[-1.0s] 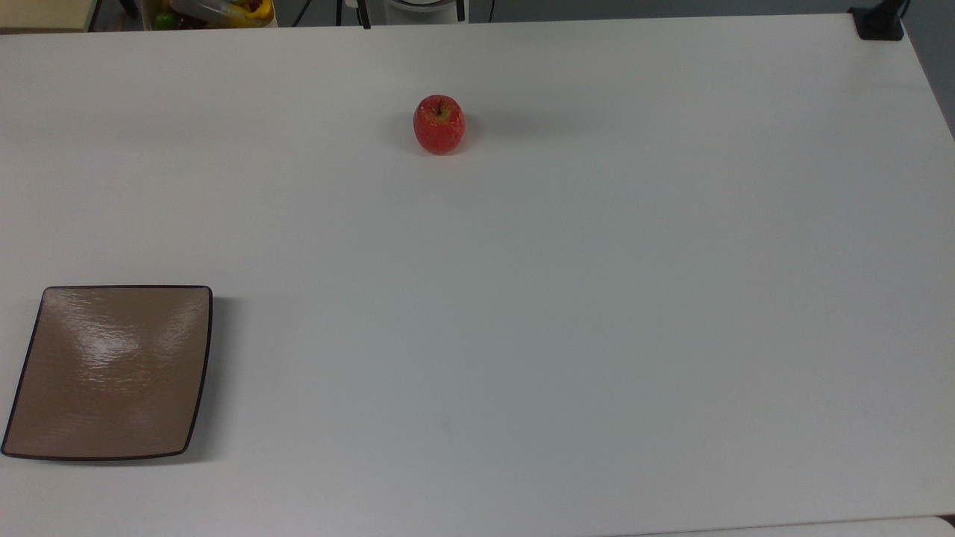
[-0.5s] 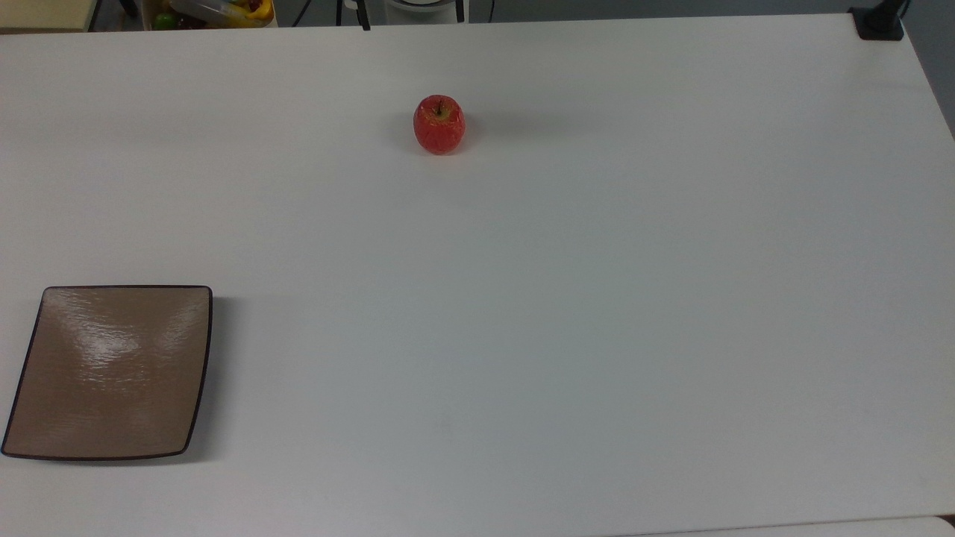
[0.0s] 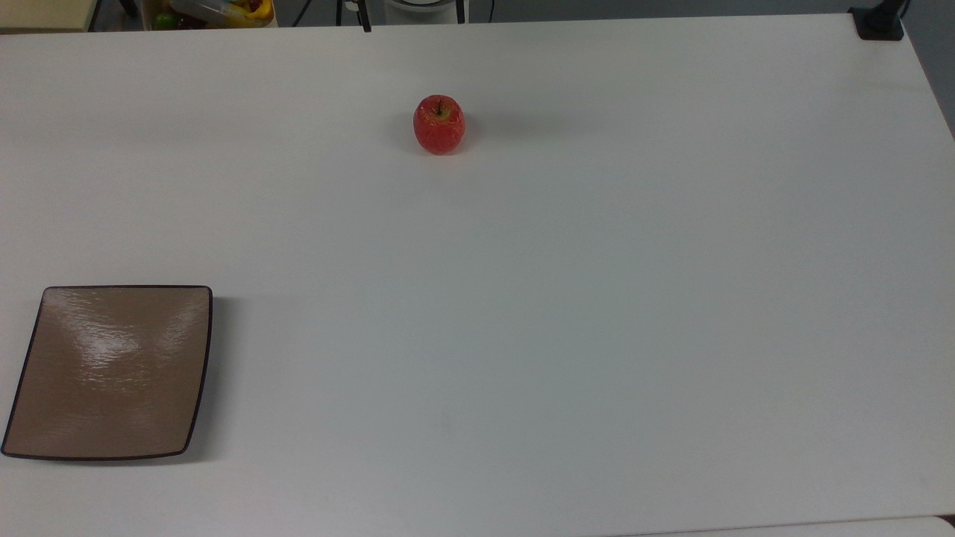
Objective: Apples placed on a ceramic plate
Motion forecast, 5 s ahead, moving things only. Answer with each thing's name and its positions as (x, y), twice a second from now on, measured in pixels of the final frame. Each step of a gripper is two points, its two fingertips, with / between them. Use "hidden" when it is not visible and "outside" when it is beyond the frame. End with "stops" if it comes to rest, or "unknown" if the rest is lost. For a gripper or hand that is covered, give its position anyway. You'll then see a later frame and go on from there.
red apple: (439, 124) (439, 124) (439, 124) (439, 124) (439, 124) (439, 124) (439, 124) (436, 127) (404, 107) (345, 72) (285, 129)
gripper: (370, 25)/(455, 18) (381, 44)/(459, 25) (407, 68)/(475, 47) (407, 92)/(470, 74) (407, 114)/(464, 96) (410, 126)/(463, 107) (412, 139)/(461, 120) (415, 141)/(455, 125) (373, 119)/(422, 108) (307, 75)/(368, 69) (251, 136)/(315, 133)

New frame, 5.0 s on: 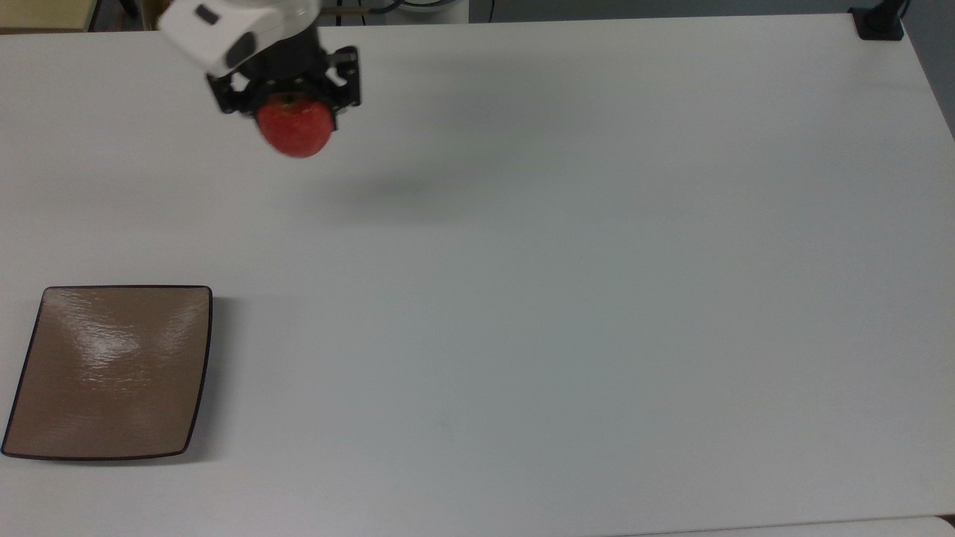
red apple: (294, 119) (186, 231) (143, 309) (121, 337) (112, 352) (115, 349) (123, 343) stops
gripper: (262, 130)/(325, 127) (154, 232)/(217, 237) (122, 312)/(179, 323) (100, 340)/(156, 353) (82, 346)/(147, 364) (76, 343)/(150, 362) (51, 327)/(130, 349) (92, 192)/(179, 216) outside outside (375, 12)/(462, 5)

